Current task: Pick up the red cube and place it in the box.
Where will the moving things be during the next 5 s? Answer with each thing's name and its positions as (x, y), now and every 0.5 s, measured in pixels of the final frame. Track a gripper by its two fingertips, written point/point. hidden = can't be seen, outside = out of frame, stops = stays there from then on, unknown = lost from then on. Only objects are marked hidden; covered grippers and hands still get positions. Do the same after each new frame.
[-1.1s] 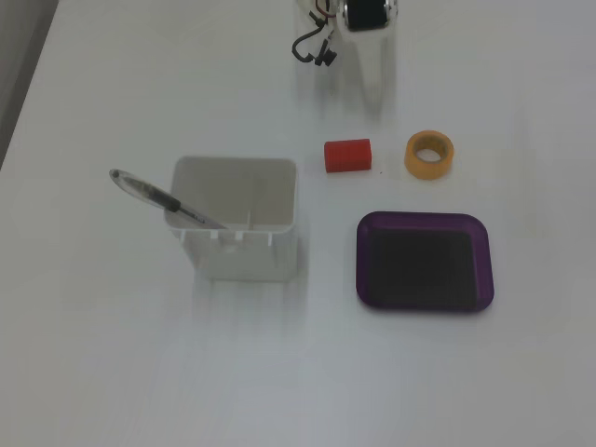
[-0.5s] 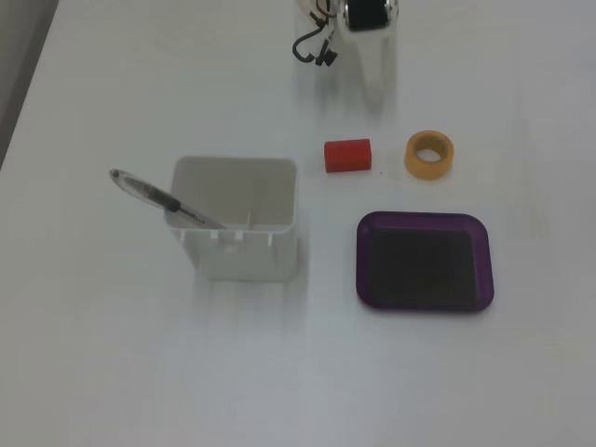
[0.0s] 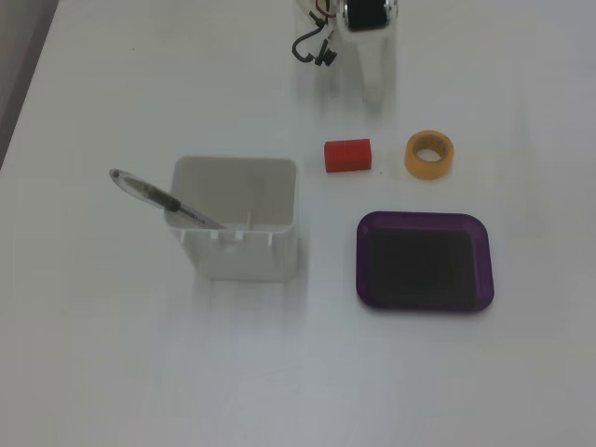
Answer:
red cube: (347, 156) (347, 156) (347, 156) (347, 156) (348, 155) (350, 151) (352, 147) (373, 154) (407, 168) (422, 188) (410, 212)
gripper: (374, 94)/(374, 94) (354, 102)/(354, 102) (335, 89)/(333, 97) (332, 118)/(329, 145) (334, 131)/(332, 161) (354, 140)/(356, 170) (355, 145)/(355, 152) (387, 115)/(389, 123) (500, 132)/(504, 138) (433, 197)/(433, 204) (420, 209)/(420, 216)

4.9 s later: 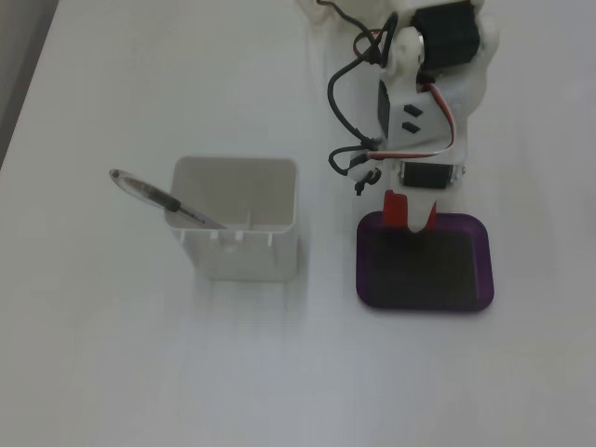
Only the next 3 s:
red cube: (410, 210) (410, 217) (411, 222) (413, 226) (414, 237) (414, 246) (415, 245)
gripper: (422, 208)/(421, 215) (422, 216)/(421, 223) (423, 220)/(423, 227) (426, 224)/(426, 231) (425, 224)/(426, 232) (401, 219)/(401, 238) (406, 117)/(406, 135)

